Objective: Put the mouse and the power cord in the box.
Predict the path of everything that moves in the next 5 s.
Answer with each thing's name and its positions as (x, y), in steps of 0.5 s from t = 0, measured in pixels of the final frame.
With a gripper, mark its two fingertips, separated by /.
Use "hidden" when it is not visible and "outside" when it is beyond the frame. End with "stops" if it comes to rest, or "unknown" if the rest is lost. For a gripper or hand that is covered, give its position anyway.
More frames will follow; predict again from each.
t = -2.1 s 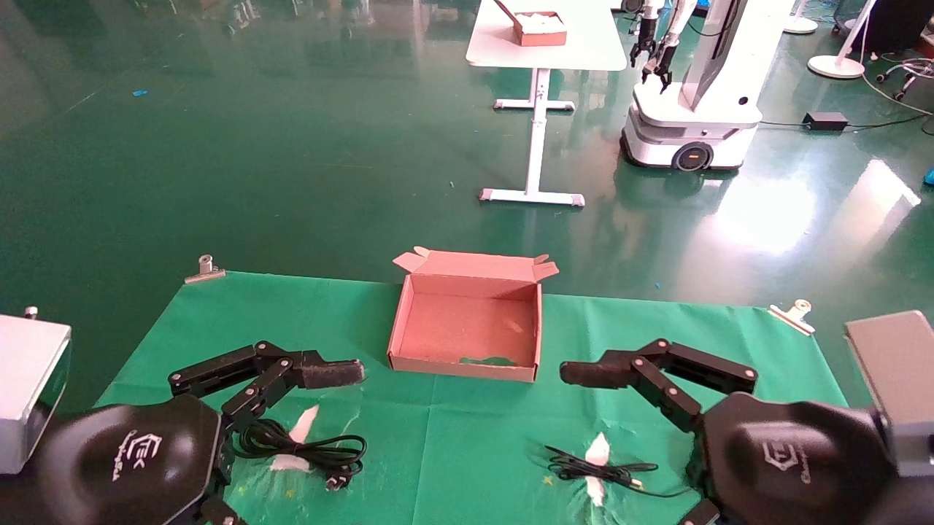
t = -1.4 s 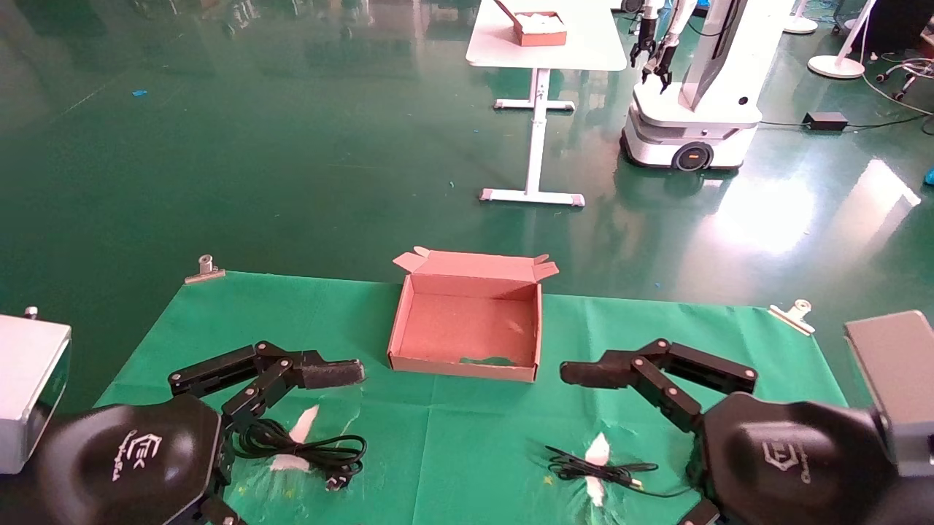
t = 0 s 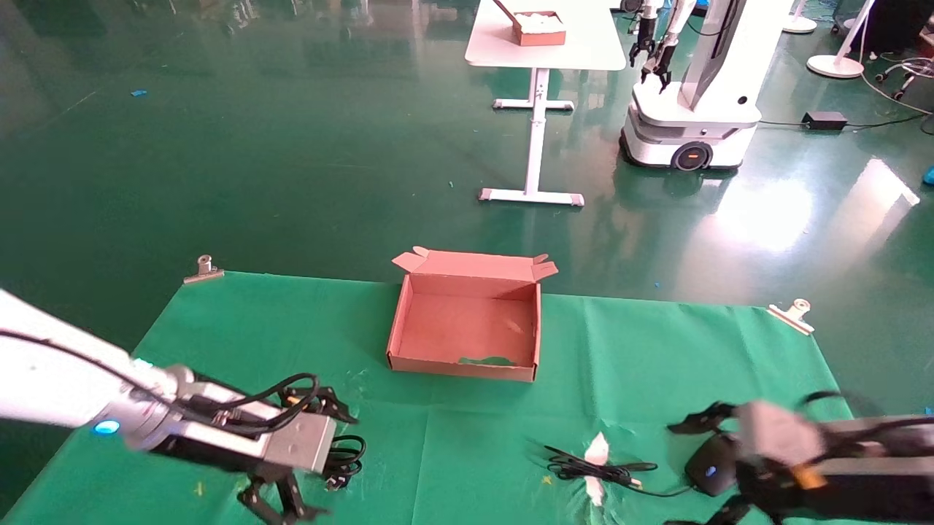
black coiled power cord: (299, 451) (299, 451) (299, 451) (299, 451) (299, 451) (302, 449) (322, 386) (346, 246) (322, 157) (287, 202) (258, 187)
black wired mouse: (712, 465) (712, 465) (712, 465) (712, 465) (712, 465) (712, 465) (704, 447) (642, 392) (524, 311) (499, 282) (445, 335)
robot's left gripper: (326, 496)/(348, 428) (291, 488)/(311, 428) (283, 484)/(299, 426) (283, 486)/(299, 431) (287, 480)/(300, 437) (294, 468)/(300, 449) (305, 449)/(306, 441) (357, 248)/(353, 243) (310, 167)/(305, 163) (295, 204)/(290, 200) (274, 194)/(269, 189)
robot's right gripper: (649, 497)/(652, 427) (640, 510)/(630, 446) (643, 504)/(634, 442) (642, 503)/(633, 444) (636, 494)/(630, 453) (632, 482)/(629, 465) (636, 457)/(635, 451) (618, 313)/(619, 308) (506, 263)/(506, 259) (472, 205)/(473, 200) (465, 270)/(466, 265)

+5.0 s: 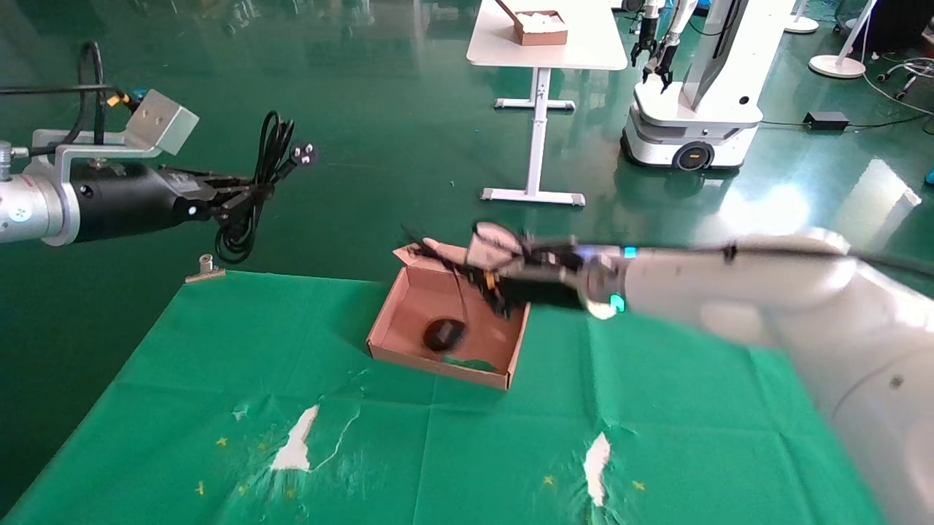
black coiled power cord: (258, 187) (301, 225) (413, 271) (469, 308) (460, 270) (453, 321) stops
black wired mouse: (445, 335) (454, 345) (464, 349) stops
robot's left gripper: (274, 194)/(269, 189) (294, 225)/(291, 218) (402, 296)/(402, 289) (455, 287)/(456, 280) (458, 263)/(458, 253) (467, 314)/(463, 287) (465, 356)/(448, 305) (435, 396)/(413, 323) (372, 487)/(364, 372) outside/(348, 396) (350, 524)/(350, 393)
robot's right gripper: (465, 270)/(466, 265) (476, 271)/(479, 265) (534, 211)/(541, 191) (555, 223)/(566, 172) (556, 232)/(569, 168) (535, 257)/(554, 191) (528, 292)/(551, 223) (539, 348)/(562, 267) (562, 457)/(574, 345) (573, 520)/(578, 388) (570, 507)/(577, 379)

